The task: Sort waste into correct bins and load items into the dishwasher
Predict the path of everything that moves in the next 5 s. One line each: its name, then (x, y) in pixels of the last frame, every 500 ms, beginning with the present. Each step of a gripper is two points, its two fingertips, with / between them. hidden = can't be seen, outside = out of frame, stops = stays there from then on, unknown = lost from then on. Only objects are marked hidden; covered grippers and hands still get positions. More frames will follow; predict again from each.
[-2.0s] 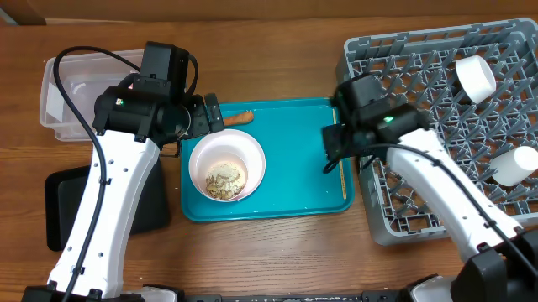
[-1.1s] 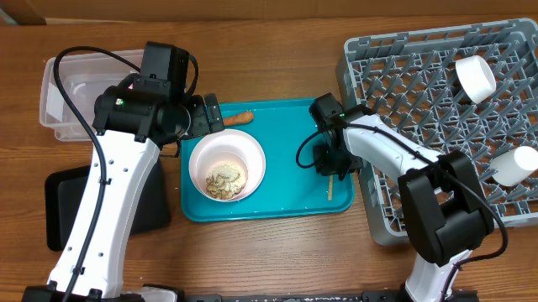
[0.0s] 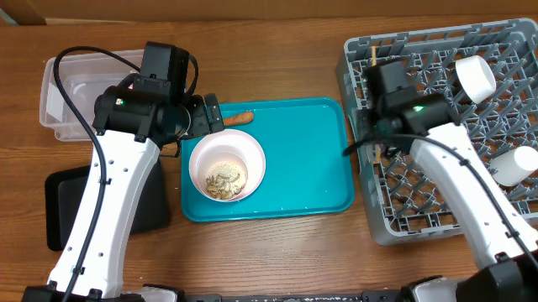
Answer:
wooden chopstick: (376, 104) (375, 126) hidden hidden hidden hidden hidden hidden hidden hidden hidden
small pink bowl: (223, 174) (223, 174) (223, 174) (223, 174) (223, 174) (223, 174) (223, 174) (223, 174) (221, 169) (220, 167) (215, 167)
robot's left gripper: (170, 132)/(215, 118) (170, 132)/(215, 118) (170, 132)/(215, 118) (176, 134)/(221, 121) (228, 166)/(266, 157) (236, 176)/(270, 165) (236, 170)/(265, 160) (239, 169)/(259, 162) (242, 161)/(243, 160) (239, 163)/(244, 161) (236, 167)/(237, 167)
robot's right gripper: (378, 128)/(379, 127) (385, 157)/(386, 157) (377, 156)/(397, 153) (345, 124)/(386, 119) (335, 133)/(373, 128) (338, 134)/(375, 129) stops

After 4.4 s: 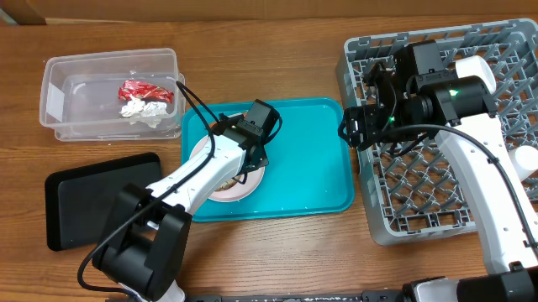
small pink bowl: (220, 167) (217, 168) (197, 164) (168, 165) (154, 171) (149, 174) (139, 174) (134, 165) (137, 166) (135, 165) (132, 169)
rice and food scraps: (223, 174) (219, 174) (201, 172) (172, 172) (151, 176) (142, 180) (130, 185) (127, 193) (131, 193) stops
robot's left gripper: (239, 163)/(244, 161) (238, 165)/(239, 165) (224, 160)/(224, 160) (194, 155)/(194, 155) (169, 157)/(170, 156) (151, 161)/(151, 161) (132, 159)/(132, 159) (124, 151)/(124, 151) (124, 151)/(124, 151) (121, 149)/(121, 149) (119, 153)/(119, 153)

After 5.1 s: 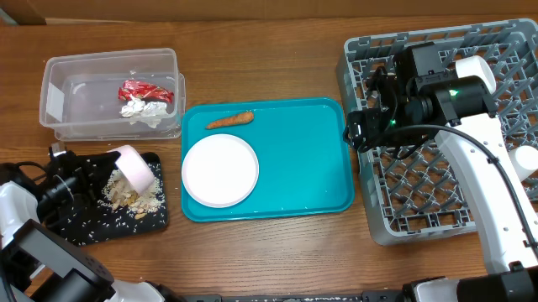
small pink bowl: (132, 169) (134, 166) (134, 164) (146, 166) (226, 121) (254, 132) (282, 143) (282, 143) (282, 143) (301, 132) (350, 57)
robot's left gripper: (119, 154)/(119, 154) (122, 153)/(122, 153) (122, 151)/(122, 151) (137, 152)/(137, 152) (235, 113)/(235, 113) (305, 147)/(306, 147) (267, 132)/(304, 138) (154, 126)/(195, 110) (128, 134)/(168, 113) stops
robot's right gripper: (346, 139)/(383, 135) (347, 139)/(384, 135) (347, 140)/(384, 136) (347, 140)/(384, 136) (347, 140)/(384, 136) (347, 140)/(384, 136) (346, 135)/(383, 131) (309, 126)/(346, 120) (304, 145)/(322, 144) (316, 152)/(316, 152) (385, 57)/(386, 57)

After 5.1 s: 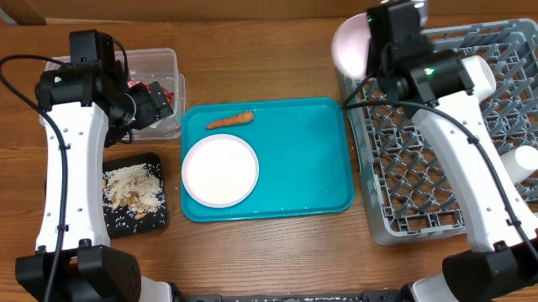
small pink bowl: (356, 47) (480, 33) (461, 65) (444, 73) (420, 82) hidden hidden hidden hidden hidden hidden
black tray: (107, 201) (107, 201) (107, 201) (107, 201) (107, 201) (107, 201) (107, 201) (107, 201) (107, 201) (106, 198) (105, 190)
robot's left gripper: (128, 132)/(167, 110) (130, 131)/(169, 110) (132, 129)/(170, 107) (132, 129)/(170, 107) (132, 129)/(171, 107) (133, 145)/(173, 122) (138, 193)/(171, 172) (104, 186)/(104, 186) (90, 193)/(90, 193) (94, 183)/(94, 182) (96, 159)/(96, 159)
robot's right gripper: (407, 50)/(407, 50) (500, 51)/(500, 51) (471, 77)/(471, 77) (456, 85)/(457, 86) (408, 93)/(428, 96) (379, 81)/(408, 87) (336, 105)/(337, 105) stops

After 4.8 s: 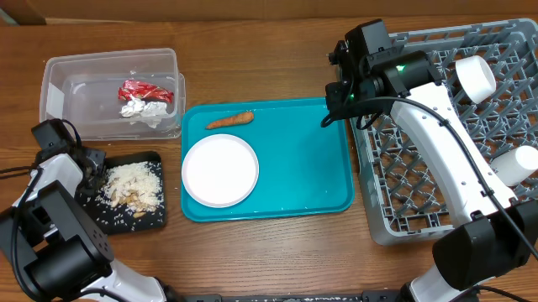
pale pink plate: (220, 170) (220, 170) (220, 170) (220, 170) (220, 170) (220, 170) (220, 170) (225, 169) (237, 164) (249, 160) (288, 138)
rice and food scraps: (133, 188) (132, 178) (134, 175) (134, 176) (140, 164) (140, 164) hidden hidden hidden hidden (139, 162)
black tray: (106, 196) (104, 181) (105, 176) (105, 176) (109, 164) stops
clear plastic bin: (113, 95) (113, 95) (113, 94) (113, 92) (114, 81) stops
robot's left gripper: (96, 171)/(96, 171) (98, 147)/(98, 146) (117, 150)/(117, 150) (146, 149)/(146, 149) (153, 132)/(153, 132) (156, 145)/(156, 145) (170, 149)/(196, 136) (138, 196)/(170, 173) (113, 211)/(142, 176) (113, 209)/(143, 174) (112, 206)/(141, 171)
robot's right gripper: (335, 107)/(335, 106) (335, 107)/(335, 106) (335, 107)/(335, 107) (335, 107)/(335, 107) (335, 107)/(335, 107) (332, 108)/(338, 107) (324, 116)/(344, 112) (281, 132)/(305, 127) (255, 166)/(270, 163) (268, 169)/(268, 169) (331, 112)/(331, 112)

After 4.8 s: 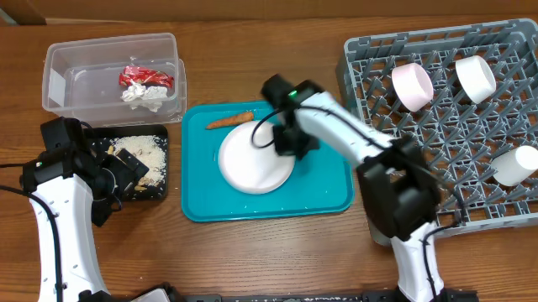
small pink bowl: (413, 86) hidden hidden (422, 80) (420, 80) (417, 81) (414, 81) stops
pale pink plate: (256, 157) (335, 111) (413, 65) (412, 77) (402, 88) (398, 88) (395, 89) (388, 91) (381, 92) (377, 93) (377, 93)
robot's left gripper: (113, 208)/(142, 173) (111, 203)/(140, 168) (111, 202)/(140, 168) (113, 202)/(141, 167) (114, 200)/(142, 165) (115, 200)/(143, 166) (115, 201)/(143, 166) (115, 201)/(143, 166) (122, 193)/(149, 159) (186, 132)/(226, 125) (206, 98)/(241, 117)
robot's right gripper: (300, 148)/(300, 148) (389, 76)/(389, 76) (457, 78)/(457, 78) (441, 107)/(441, 107) (389, 107)/(410, 113) (367, 101)/(412, 115) (470, 90)/(471, 90) (409, 98)/(409, 98) (440, 109)/(440, 109) (385, 124)/(402, 127) (371, 132)/(390, 134)

